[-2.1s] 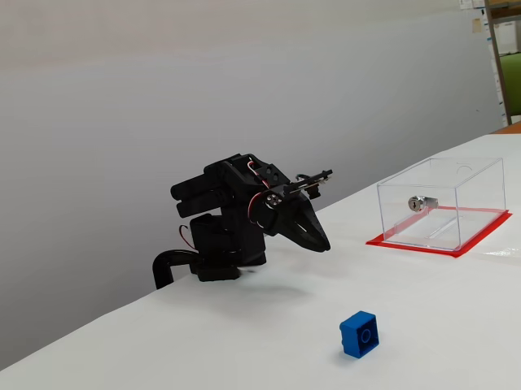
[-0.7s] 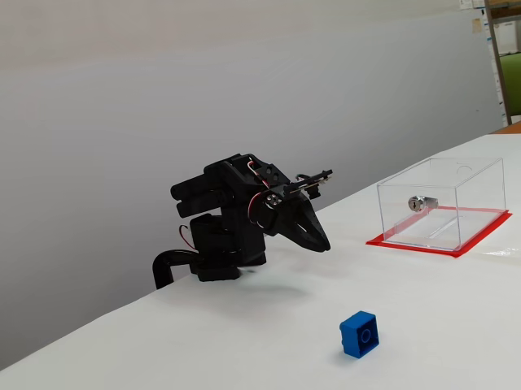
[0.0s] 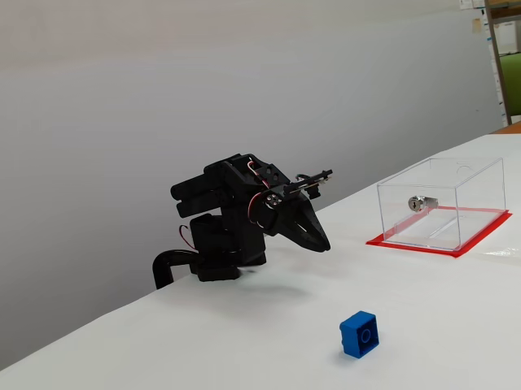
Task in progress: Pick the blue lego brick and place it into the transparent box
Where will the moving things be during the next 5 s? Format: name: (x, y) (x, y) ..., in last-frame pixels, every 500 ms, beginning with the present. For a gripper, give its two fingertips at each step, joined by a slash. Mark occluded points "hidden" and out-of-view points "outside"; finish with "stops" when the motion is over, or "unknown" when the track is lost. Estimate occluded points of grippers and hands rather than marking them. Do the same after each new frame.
black robot gripper: (323, 250)/(329, 248) (323, 250)/(329, 248) (323, 250)/(329, 248) (323, 250)/(329, 248) (323, 250)/(329, 248) (323, 251)/(329, 249) (323, 256)/(329, 253) (331, 251)/(336, 248) (340, 238)/(345, 236) (345, 232)/(350, 230) (292, 251)/(299, 250)

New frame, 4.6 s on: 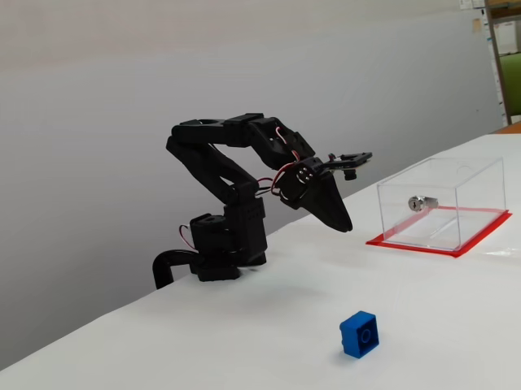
black robot gripper: (346, 231)/(351, 228) (279, 256)/(286, 255) (279, 255)/(287, 254) (295, 246)/(303, 246) (296, 245)/(319, 239) (282, 250)/(331, 236) (290, 256)/(349, 237) (315, 263)/(371, 241) (327, 282)/(380, 266) (317, 306)/(369, 298) (324, 321)/(376, 316)

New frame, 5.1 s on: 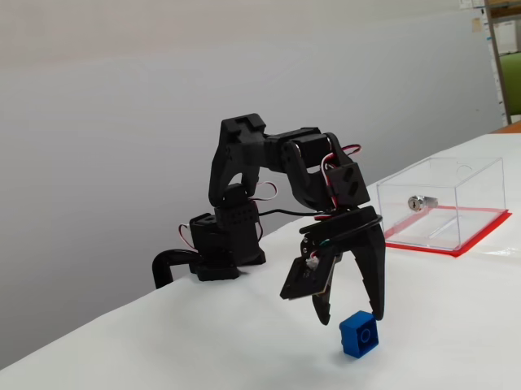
blue lego brick: (359, 334) (359, 334) (359, 334) (361, 334) (366, 336) (368, 336) (372, 269) (378, 188) (401, 115) (433, 87) (437, 93)
black robot gripper: (326, 323)/(379, 319) (335, 323)/(389, 317) (334, 328)/(388, 325) (337, 332)/(385, 330) (347, 332)/(381, 330) (352, 329)/(378, 331) (356, 269)/(381, 262) (362, 196)/(387, 178) (385, 124)/(400, 97) (423, 92)/(428, 80) (435, 95)/(436, 91)

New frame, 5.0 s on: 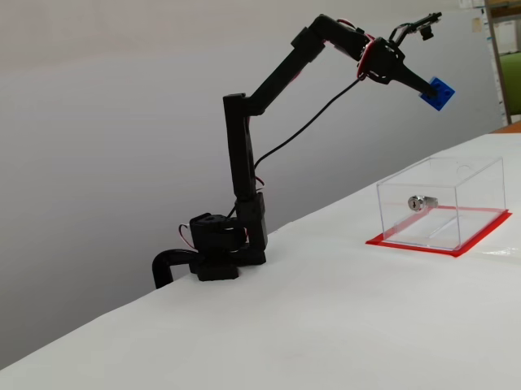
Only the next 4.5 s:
blue lego brick: (437, 93) (440, 119) (440, 168) (440, 219) stops
black robot gripper: (435, 95)/(436, 91) (440, 119)/(441, 115) (445, 135)/(442, 130) (449, 136)/(440, 131) (445, 134)/(439, 130) (428, 130)/(427, 127) (391, 133)/(392, 131) (335, 174)/(339, 171) (319, 215)/(325, 213) (317, 253)/(322, 251)

